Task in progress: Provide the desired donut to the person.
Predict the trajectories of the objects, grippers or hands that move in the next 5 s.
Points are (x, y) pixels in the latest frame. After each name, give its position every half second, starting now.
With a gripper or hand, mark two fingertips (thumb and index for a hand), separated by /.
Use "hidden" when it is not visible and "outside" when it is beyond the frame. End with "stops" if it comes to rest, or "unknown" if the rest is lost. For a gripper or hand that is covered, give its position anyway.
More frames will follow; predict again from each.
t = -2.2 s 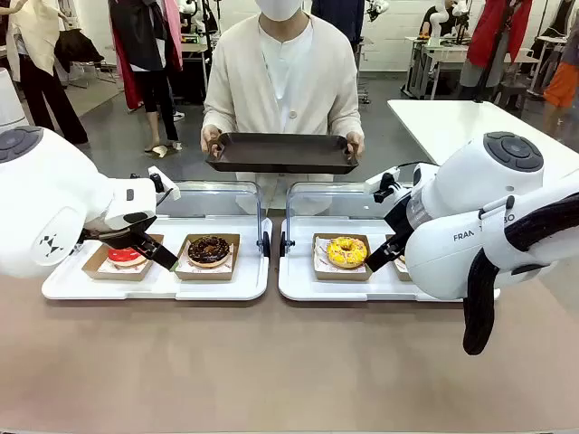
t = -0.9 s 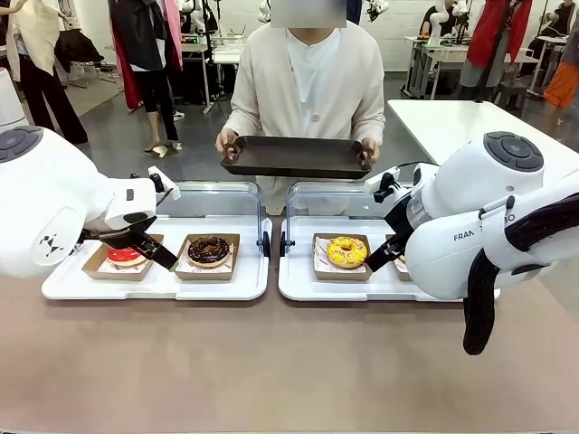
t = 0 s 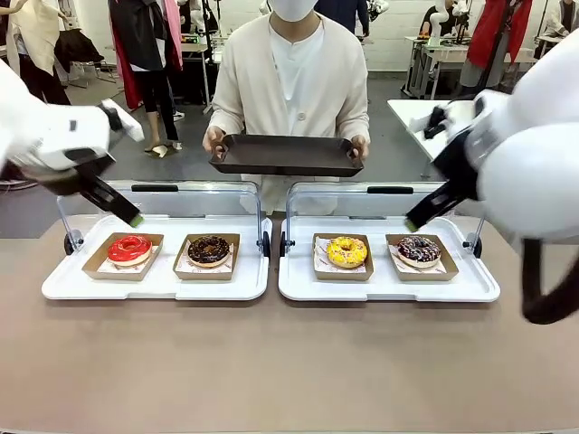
black serving tray: (287, 156) (280, 154) (282, 154) (283, 152) (283, 151) (282, 149) (282, 148) (282, 147) (285, 139) (288, 132) (287, 131)
hand on the left: (220, 138)/(219, 153) (213, 137)/(213, 151) (213, 138)/(213, 152) (215, 138)/(215, 151) (215, 137)/(215, 151) (214, 137)/(214, 150) (214, 135)/(214, 148) (212, 134)/(214, 147) (162, 105)/(159, 124) (120, 108)/(114, 134) (100, 140)/(93, 171)
hand on the right: (356, 142)/(355, 156) (351, 138)/(350, 153) (352, 138)/(350, 152) (353, 138)/(351, 151) (352, 136)/(351, 150) (352, 135)/(350, 148) (351, 134)/(351, 147) (352, 135)/(351, 148) (354, 128)/(353, 143) (355, 122)/(356, 137) (354, 120)/(356, 135)
robot's left gripper: (138, 223)/(105, 200) (94, 179)/(56, 151) (95, 185)/(58, 156) (82, 148)/(58, 130) (39, 138)/(32, 118) outside outside outside outside outside outside
robot's right gripper: (445, 206)/(410, 227) (506, 178)/(465, 203) (506, 181)/(465, 206) (497, 169)/(479, 191) (557, 144)/outside outside outside outside outside outside outside

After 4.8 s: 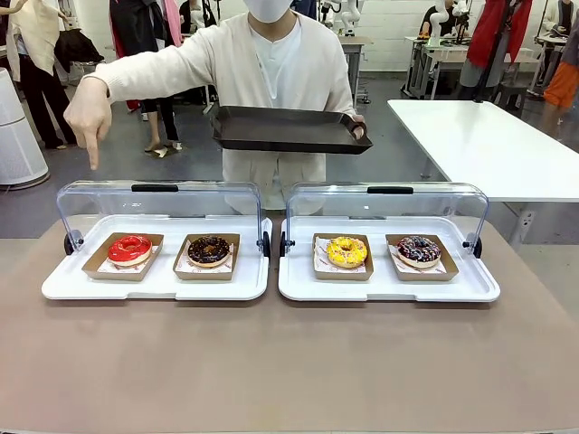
black serving tray: (289, 130) (283, 133) (276, 138) (275, 139) (280, 139) (283, 139) stops
hand on the left: (101, 138)/(94, 169) (98, 143)/(91, 175) (94, 146)/(89, 177) (99, 144)/(93, 175) (111, 144)/(107, 174) (118, 142)/(114, 172) stops
hand on the right: (356, 119)/(358, 134) (350, 121)/(352, 137) (345, 124)/(346, 139) (345, 122)/(346, 137) (350, 123)/(351, 138) (354, 124)/(354, 139) stops
robot's left gripper: outside outside outside outside/(12, 181) (47, 244)/(72, 213) (76, 274)/(98, 242) (78, 281)/(100, 249) (79, 282)/(101, 251) (91, 295)/(113, 265) (83, 288)/(103, 259) (87, 288)/(103, 266)

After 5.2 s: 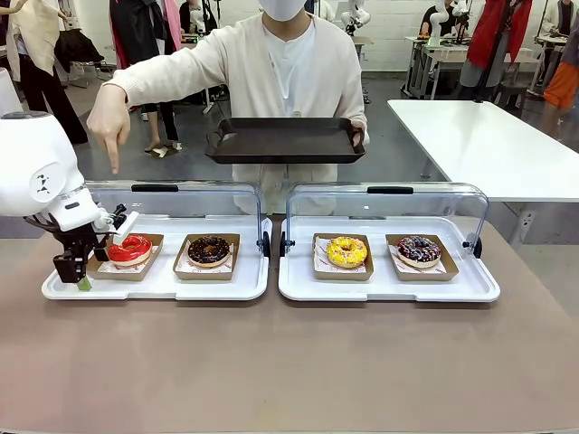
red glazed donut in cardboard box: (125, 256) (123, 257) (122, 257) (113, 260) (69, 229) (24, 186) (26, 176) (28, 167) (28, 165) (29, 151) (40, 125)
black serving tray: (285, 141) (285, 142) (284, 142) (283, 144) (279, 143) (277, 141) (275, 142) (274, 143) (267, 163) (262, 170) (259, 171)
hand on the left: (122, 144)/(116, 173) (147, 141)/(145, 166) (171, 138)/(173, 158) (198, 134)/(203, 150) (204, 131)/(207, 146) (203, 129)/(205, 145) (198, 130)/(200, 145) (194, 130)/(195, 146) (177, 145)/(179, 164) (170, 149)/(173, 169) (166, 150)/(170, 170)
hand on the right: (356, 125)/(356, 140) (356, 126)/(356, 141) (356, 127)/(356, 142) (354, 128)/(354, 143) (352, 128)/(352, 143) (350, 127)/(350, 141) (353, 126)/(352, 142) (355, 126)/(354, 143) (359, 143)/(357, 164) (358, 149)/(355, 171) (355, 150)/(352, 172)
robot's left gripper: (94, 282)/(99, 275) (93, 281)/(98, 274) (96, 278)/(96, 278) (84, 277)/(84, 277) outside outside outside outside outside outside outside

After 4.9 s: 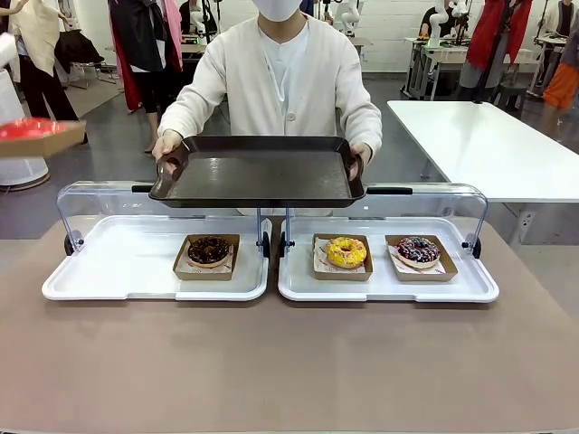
red glazed donut in cardboard box: (30, 137) (81, 76) (174, 91) (202, 118) (209, 124) (210, 129) (211, 142) (210, 151) (211, 156) stops
robot's left gripper: outside (37, 84)/(37, 84) (137, 100)/(137, 99) (177, 127)/(177, 127) (175, 131)/(175, 131) (179, 136)/(179, 135) (187, 150)/(187, 150) (184, 160)/(184, 159) (179, 172)/(190, 155) (178, 170)/(191, 149) (178, 169)/(191, 147)

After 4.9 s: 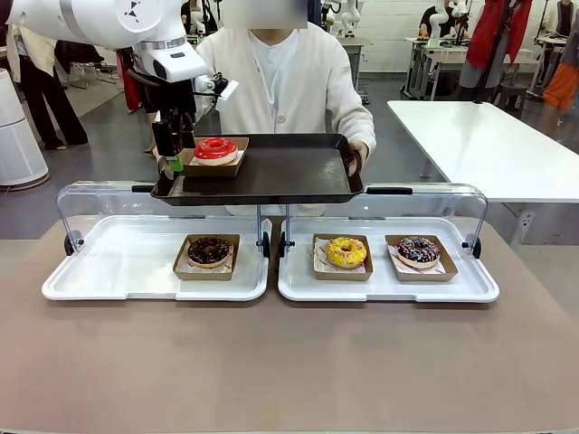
red glazed donut in cardboard box: (213, 156) (208, 157) (206, 155) (215, 143) (232, 136) (242, 137) stops
black serving tray: (260, 169) (257, 169) (255, 165) (263, 154) (274, 146) (279, 146) (281, 147) (282, 146) stops
hand on the left: (166, 152)/(169, 174) (160, 154)/(165, 174) (160, 147)/(164, 167) (170, 136)/(175, 156) (194, 131)/(197, 147) (207, 131)/(209, 146) (210, 133)/(211, 148) (211, 132)/(212, 148) (210, 129)/(212, 145) (192, 108)/(186, 128) (197, 134)/(196, 164)
hand on the right: (355, 146)/(352, 168) (349, 145)/(347, 165) (347, 142)/(346, 162) (352, 134)/(349, 151) (351, 131)/(349, 146) (349, 131)/(349, 146) (350, 133)/(350, 147) (350, 131)/(350, 147) (350, 131)/(350, 146) stops
robot's left gripper: (178, 170)/(191, 149) (180, 166)/(194, 144) (157, 175)/(175, 150) (87, 202)/(108, 170) (64, 213)/(87, 182) (63, 212)/(86, 181) (45, 203)/(69, 169) outside/(32, 190) outside/(24, 176) outside/(29, 182) outside/(28, 182)

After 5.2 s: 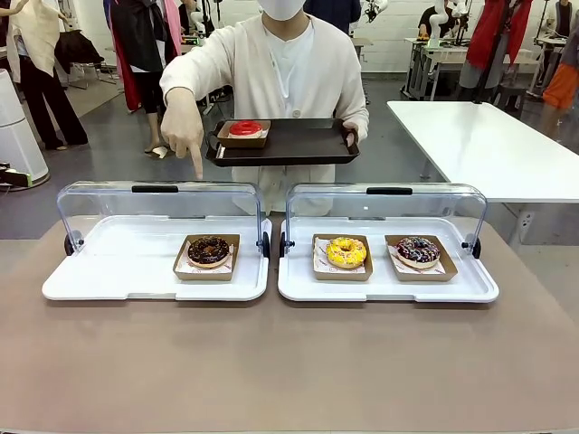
hand on the left: (199, 145)/(200, 179) (198, 145)/(200, 179) (195, 143)/(197, 177) (195, 143)/(197, 176) (196, 142)/(199, 175) (197, 142)/(200, 174) (199, 139)/(201, 171) (201, 137)/(202, 169) (202, 136)/(203, 167) (202, 133)/(203, 162) (205, 127)/(205, 150)
robot's left gripper: outside/(29, 182) outside/(28, 182) outside/(28, 182) outside/(11, 152) (37, 164)/(73, 144) (133, 199)/(153, 178) (159, 227)/(176, 202) (159, 230)/(176, 204) (162, 237)/(179, 212) (185, 275)/(199, 249) (181, 276)/(191, 249)

